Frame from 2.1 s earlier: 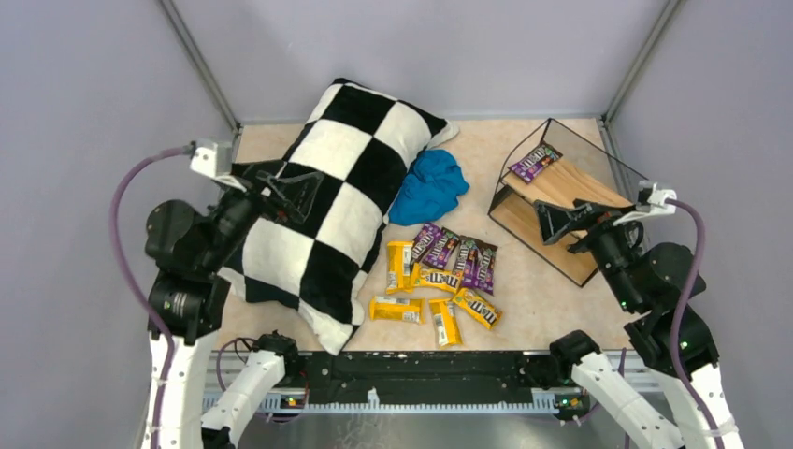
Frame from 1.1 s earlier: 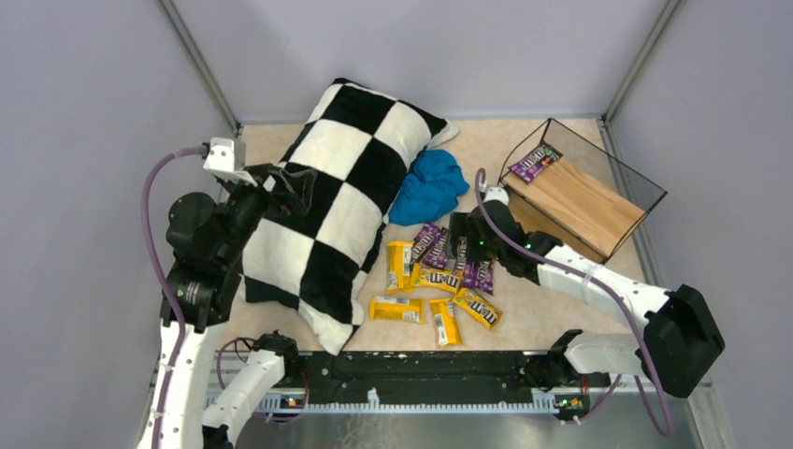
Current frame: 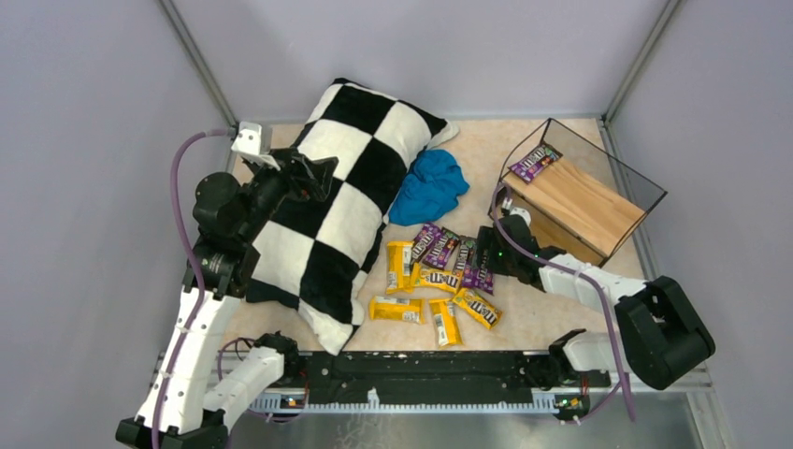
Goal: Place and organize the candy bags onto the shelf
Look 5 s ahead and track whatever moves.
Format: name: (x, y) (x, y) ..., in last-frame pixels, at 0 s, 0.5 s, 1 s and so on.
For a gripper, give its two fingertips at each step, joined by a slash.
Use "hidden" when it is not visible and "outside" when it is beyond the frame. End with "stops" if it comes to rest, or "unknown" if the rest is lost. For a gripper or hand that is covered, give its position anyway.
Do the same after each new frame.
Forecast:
purple candy bag: (481, 267) (478, 271) (483, 262) (509, 229) (540, 197) (552, 188) (550, 184) (550, 182) (552, 181) stops
robot's left gripper: (298, 149)/(335, 157) (299, 150)/(337, 159) (308, 152)/(344, 161) (311, 152)/(346, 162) (313, 152)/(348, 163) (321, 154)/(355, 166) (326, 155)/(359, 168) (327, 155)/(361, 168) (331, 156)/(363, 170) (335, 158)/(367, 171) (339, 159)/(370, 173)
robot's right gripper: (471, 260)/(496, 265) (469, 262)/(483, 265) (480, 258)/(488, 260) (508, 195)/(517, 197) (555, 180)/(562, 183) (566, 173)/(571, 177) (563, 167)/(567, 172) (554, 160)/(572, 178) (552, 151)/(574, 165) (551, 151)/(569, 161) (550, 161)/(568, 170)

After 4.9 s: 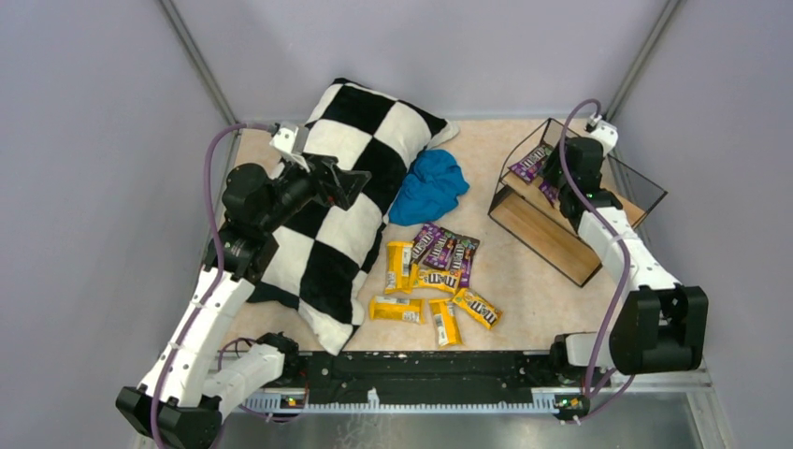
yellow candy bag: (436, 279) (436, 279) (436, 279) (436, 279) (436, 279) (436, 279) (436, 279) (435, 279) (433, 279) (431, 280) (444, 260)
robot's left gripper: (338, 159)/(369, 172) (342, 161)/(373, 174) (344, 161)/(374, 175) (344, 161)/(374, 175) (344, 161)/(374, 175) (347, 162)/(375, 176) (347, 162)/(376, 176) stops
robot's right gripper: (548, 163)/(565, 171) (556, 155)/(571, 162) (563, 169)/(573, 176) (567, 164)/(573, 170) (554, 147)/(581, 166) (439, 226)/(469, 209) (435, 285)/(463, 275) (452, 280)/(467, 284) (444, 276)/(455, 280) (442, 279)/(450, 282) (451, 268)/(452, 268)

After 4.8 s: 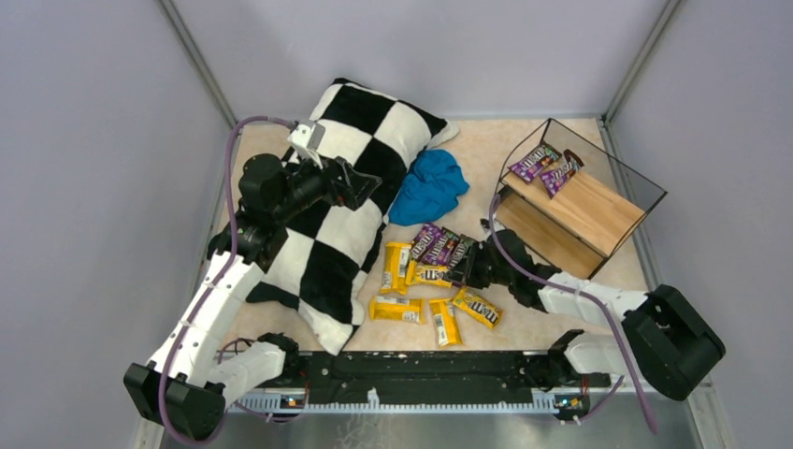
yellow candy bag: (431, 275) (469, 230) (495, 224) (506, 218) (506, 215) (509, 212) (511, 209) (515, 206) stops
robot's right gripper: (446, 275)/(447, 275) (479, 228)/(480, 228) (506, 223)/(507, 223) (508, 217)/(509, 217) (495, 216)/(498, 210) (494, 223)/(501, 213) (496, 219)/(500, 214) (505, 210)/(511, 204) (498, 223)/(508, 212) (509, 216)/(516, 209) (502, 218)/(511, 209)

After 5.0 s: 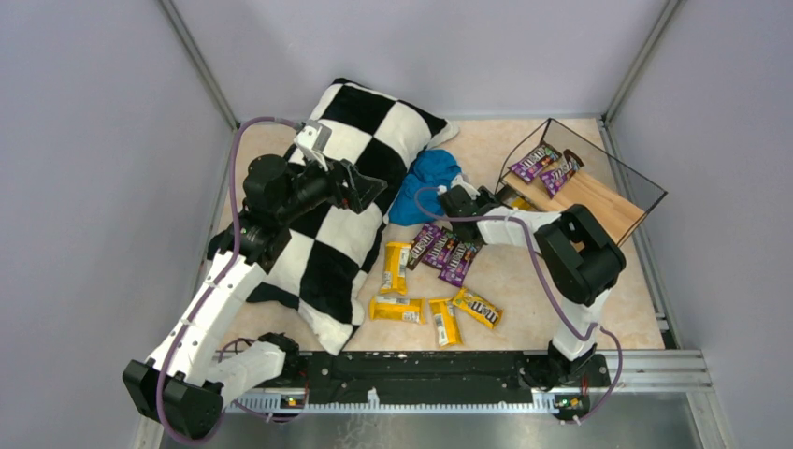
yellow candy bag: (445, 322) (445, 322) (445, 322) (445, 322) (445, 322) (445, 322) (445, 322) (444, 322) (443, 306) (442, 282) (484, 237)
robot's right gripper: (503, 217)/(512, 209) (505, 213)/(514, 206) (511, 212)/(519, 206) (463, 240)/(479, 224) (417, 281)/(450, 264) (432, 338)/(460, 315) (436, 354)/(444, 324) (447, 352)/(449, 325) (447, 329)/(447, 326) (437, 310)/(438, 310) (487, 241)/(488, 241)

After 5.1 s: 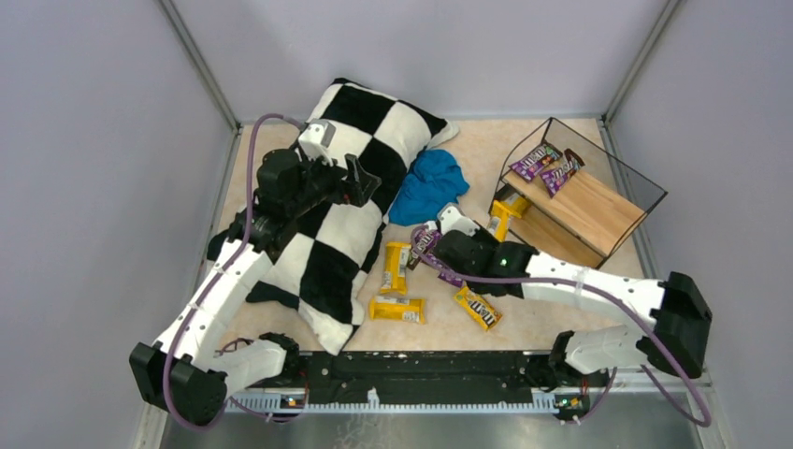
purple candy bag: (561, 174) (561, 174) (561, 174) (561, 174) (556, 176) (547, 181) (548, 180) (549, 179) (555, 175) stops
yellow candy bag: (499, 223) (522, 213) hidden hidden hidden (527, 218) (527, 218) hidden hidden hidden hidden
purple candy bag: (535, 162) (535, 162) (535, 162) (535, 162) (530, 166) (521, 171) (520, 171) (521, 170) (528, 166) stops
robot's left gripper: (348, 171)/(379, 179) (346, 171)/(378, 179) (350, 172)/(381, 181) (352, 173)/(382, 183) (352, 173)/(382, 183) (354, 172)/(383, 182) (352, 170)/(382, 179) (346, 94)/(377, 104) (357, 129)/(387, 136) stops
robot's right gripper: (494, 240)/(495, 239) (524, 240)/(525, 240) (533, 228)/(534, 228) (532, 216)/(532, 216) (525, 222)/(535, 212) (495, 243)/(507, 228) (478, 238)/(498, 222) (454, 221)/(474, 207) (461, 215)/(484, 200) (463, 233)/(496, 211) (452, 246)/(483, 233)

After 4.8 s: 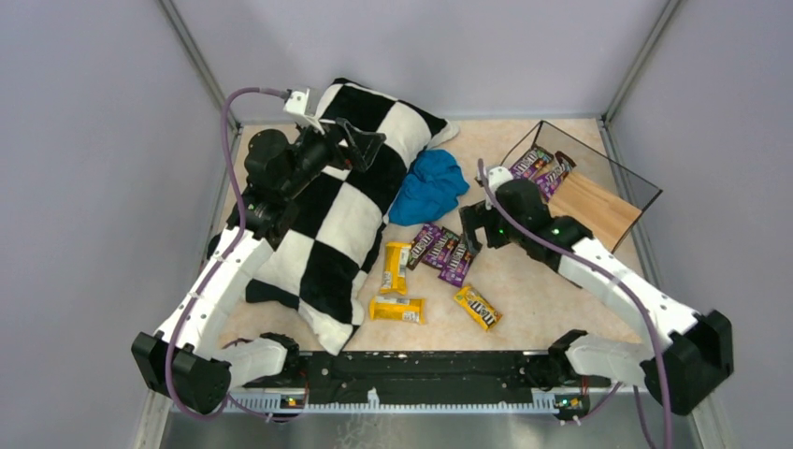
purple candy bag: (460, 260) (460, 260) (451, 266) (442, 271) (441, 272) (443, 268) (449, 264) hidden hidden (572, 192) hidden
robot's left gripper: (352, 127)/(383, 134) (353, 128)/(384, 135) (355, 128)/(385, 135) (355, 129)/(386, 136) (327, 127)/(363, 127) (317, 128)/(353, 125) (316, 128)/(352, 124) (316, 128)/(352, 125) (320, 129)/(355, 126) stops
robot's right gripper: (463, 238)/(497, 224) (444, 247)/(473, 236) (442, 255)/(470, 251) (424, 272)/(450, 267) (419, 288)/(434, 276) (428, 282)/(433, 275) (438, 274)/(438, 274) (473, 240)/(474, 239) (553, 207)/(554, 207) (577, 196)/(578, 196) (567, 193)/(567, 192)

